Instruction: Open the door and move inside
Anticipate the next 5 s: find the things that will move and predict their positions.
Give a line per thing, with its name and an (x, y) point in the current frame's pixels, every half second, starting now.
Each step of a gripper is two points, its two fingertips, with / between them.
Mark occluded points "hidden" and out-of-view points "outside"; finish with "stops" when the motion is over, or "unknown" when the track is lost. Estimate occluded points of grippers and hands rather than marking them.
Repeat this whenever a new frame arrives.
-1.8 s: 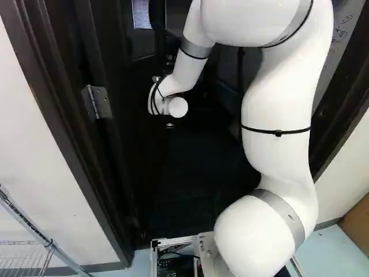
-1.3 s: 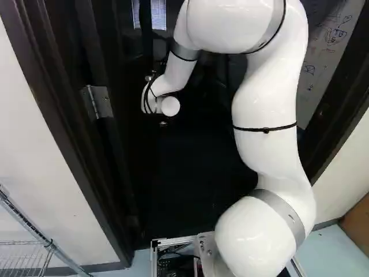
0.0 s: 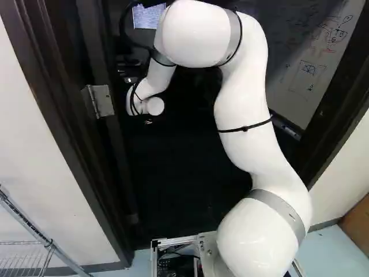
robot's right gripper: (124, 99)/(145, 97) (118, 100)/(139, 97) (110, 101)/(131, 96) (111, 102)/(131, 96) (118, 102)/(139, 97) (126, 103)/(146, 98) (134, 103)/(155, 99) (144, 103)/(164, 100) (153, 104)/(174, 101) (161, 106)/(183, 103) (169, 107)/(191, 105)

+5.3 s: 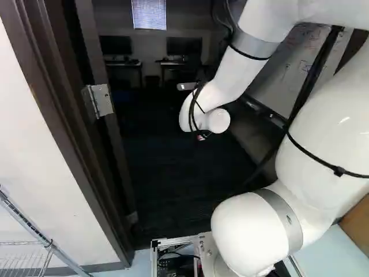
dark brown door: (104, 106) (104, 106) (104, 106) (105, 106) (102, 108) (96, 112) (84, 120) (64, 133) (46, 150) (38, 179) (33, 204)
robot's right gripper: (172, 109)/(194, 106) (179, 111)/(203, 108) stops

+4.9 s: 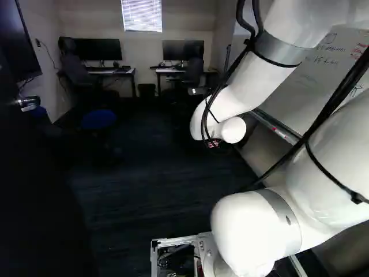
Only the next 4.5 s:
dark brown door: (33, 201) (31, 217) (28, 234) (22, 255) (17, 260) stops
robot's right gripper: (181, 112)/(205, 109) (181, 112)/(205, 109) (181, 112)/(205, 109) (181, 112)/(205, 109) (181, 111)/(205, 108) (181, 111)/(205, 109) (183, 114)/(207, 112) (188, 121)/(212, 119) (191, 125)/(216, 124) (191, 125)/(216, 124)

